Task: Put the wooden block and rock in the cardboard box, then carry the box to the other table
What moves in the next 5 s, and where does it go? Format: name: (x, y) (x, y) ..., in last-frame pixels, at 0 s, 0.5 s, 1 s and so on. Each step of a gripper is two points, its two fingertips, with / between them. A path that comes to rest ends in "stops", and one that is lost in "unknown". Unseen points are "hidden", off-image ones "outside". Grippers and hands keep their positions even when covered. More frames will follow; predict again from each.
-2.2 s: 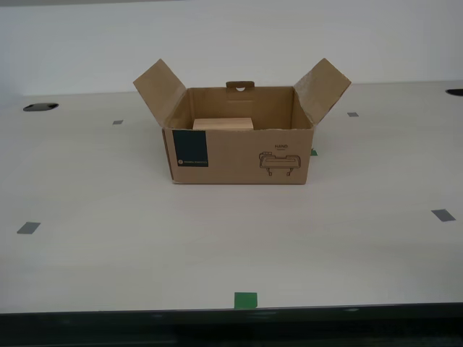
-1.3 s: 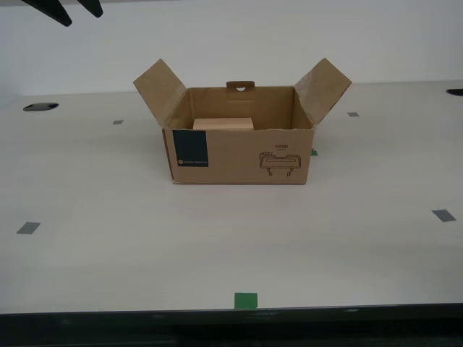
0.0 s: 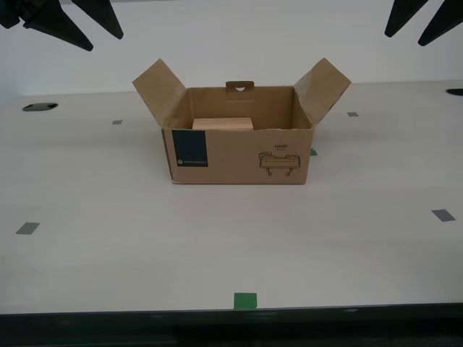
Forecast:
left gripper: (91, 49)/(121, 38) (116, 63)/(145, 52) (135, 79)/(161, 68) (136, 81)/(162, 71) (137, 80)/(163, 70) (139, 78)/(164, 69) (143, 88)/(169, 78) (148, 100)/(176, 89) (154, 108)/(180, 99) (163, 105)/(178, 100) (171, 97)/(176, 94)
right gripper: (387, 35)/(420, 44) (368, 54)/(399, 61) (351, 68)/(379, 77) (338, 67)/(362, 79) (328, 69)/(353, 84) (319, 70)/(345, 89) (309, 76)/(339, 94) (300, 82)/(334, 98) (293, 88)/(327, 102) (297, 91)/(317, 101) (303, 88)/(308, 91)

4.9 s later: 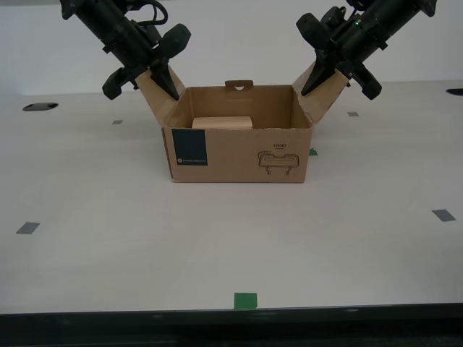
open cardboard box: (239, 128) (238, 103) (237, 78) (240, 62) (240, 57) (238, 56) (237, 55) (241, 55) (240, 56) stops
wooden block: (222, 134) (220, 110) (219, 86) (219, 72) (219, 67) (217, 65) stops
left gripper: (173, 102)/(178, 99) (166, 78)/(171, 75) (159, 54)/(164, 50) (155, 37)/(160, 34) (152, 30)/(157, 26) (150, 27)/(155, 23) (148, 24)/(153, 20) (153, 24)/(158, 20) stops
right gripper: (302, 95)/(307, 98) (307, 65)/(311, 69) (312, 36)/(316, 40) (318, 14)/(323, 18) (321, 6)/(325, 10) (320, 6)/(325, 10) (320, 6)/(324, 10) (322, 8)/(327, 12) (322, 11)/(326, 14) stops

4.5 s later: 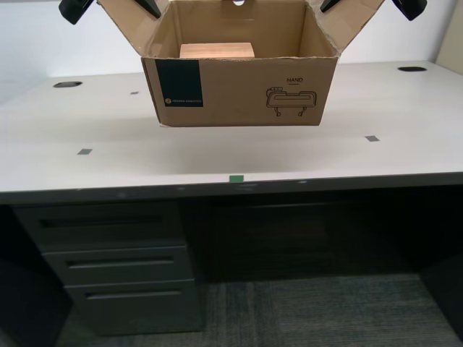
open cardboard box: (239, 56) (237, 57) (235, 58) (233, 60) (233, 62) (232, 63) (235, 65) (234, 65) (234, 67) (234, 69) (236, 70)
wooden block: (217, 64) (215, 65) (214, 66) (212, 67) (212, 69) (211, 70) (213, 72) (213, 73) (213, 74) (213, 75) (214, 77)
left gripper: (154, 21)/(159, 17) (152, 22)/(158, 19) (151, 24)/(156, 20) (149, 25)/(154, 22) (148, 28)/(153, 24) (146, 30)/(152, 26) (149, 30)/(154, 27) (148, 31)/(154, 28) (148, 32)/(153, 29) (148, 33)/(153, 30) (148, 36)/(153, 33)
right gripper: (322, 11)/(326, 14) (319, 13)/(324, 16) (317, 15)/(321, 18) (315, 16)/(320, 20) (315, 17)/(320, 21) (315, 18)/(320, 21) (318, 19)/(322, 23) (317, 20)/(322, 24) (318, 21)/(322, 25) stops

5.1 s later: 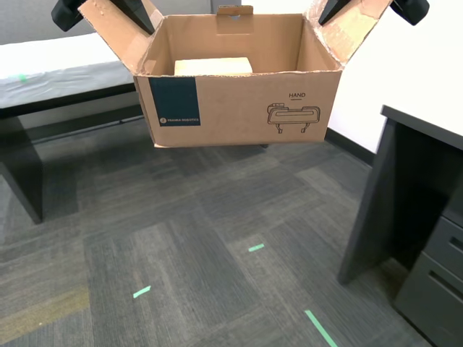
open cardboard box: (236, 71) (242, 70) (245, 71) (245, 72) (244, 74) (243, 75) stops
left gripper: (148, 37)/(153, 33) (154, 35)/(159, 31) (158, 34)/(163, 30) (158, 35)/(163, 32) (158, 37)/(163, 33) (157, 37)/(162, 34) (157, 38)/(162, 34) (156, 39)/(161, 35) (158, 38)/(163, 34) stops
right gripper: (320, 24)/(324, 27) (322, 25)/(327, 29) (325, 27)/(329, 30) (326, 29)/(331, 32) (327, 31)/(332, 35) (328, 33)/(332, 37) (328, 33)/(333, 37) (328, 33)/(332, 37) (328, 33)/(332, 37) (329, 33)/(333, 36) (329, 38)/(333, 41)

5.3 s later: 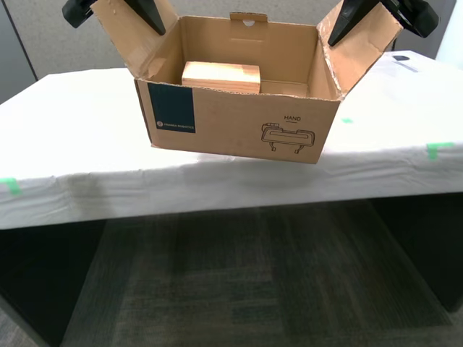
open cardboard box: (242, 82) (246, 92) (245, 91) (242, 86) (238, 81) (236, 106) (231, 104) (231, 106) (231, 108) (229, 110) (228, 113)
wooden block: (221, 84) (222, 98) (220, 110) (217, 108) (214, 103) (215, 125) (211, 124) (211, 127) (210, 128) (210, 131) (209, 134)
left gripper: (159, 38)/(164, 34) (159, 63)/(164, 60) (164, 60)/(169, 56) (163, 56)/(168, 53) (160, 55)/(165, 51) (167, 84)/(172, 81) (165, 85)/(170, 82) (165, 87)/(170, 85) (162, 88)/(173, 83) (156, 89)/(180, 81) (152, 89)/(185, 80)
right gripper: (330, 45)/(334, 48) (327, 47)/(332, 51) (323, 55)/(328, 58) (316, 53)/(321, 56) (307, 47)/(313, 50) (296, 73)/(301, 76) (287, 72)/(292, 75) (286, 76)/(291, 79) stops

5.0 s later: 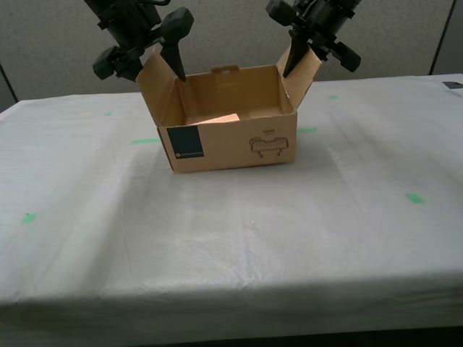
left gripper: (152, 89)/(184, 80) (148, 87)/(189, 77) (148, 87)/(190, 76) (148, 87)/(191, 75) (148, 86)/(191, 74) (148, 86)/(191, 74) (148, 85)/(191, 74) (148, 84)/(191, 74) (142, 72)/(185, 59) (126, 24)/(166, 1) outside
right gripper: (284, 77)/(289, 80) (284, 77)/(289, 80) (284, 77)/(289, 80) (277, 71)/(297, 81) (269, 65)/(307, 82) (269, 67)/(310, 83) (271, 64)/(310, 80) (273, 56)/(311, 73) (283, 25)/(319, 43) (322, 0)/(354, 8) (367, 0)/(396, 6)

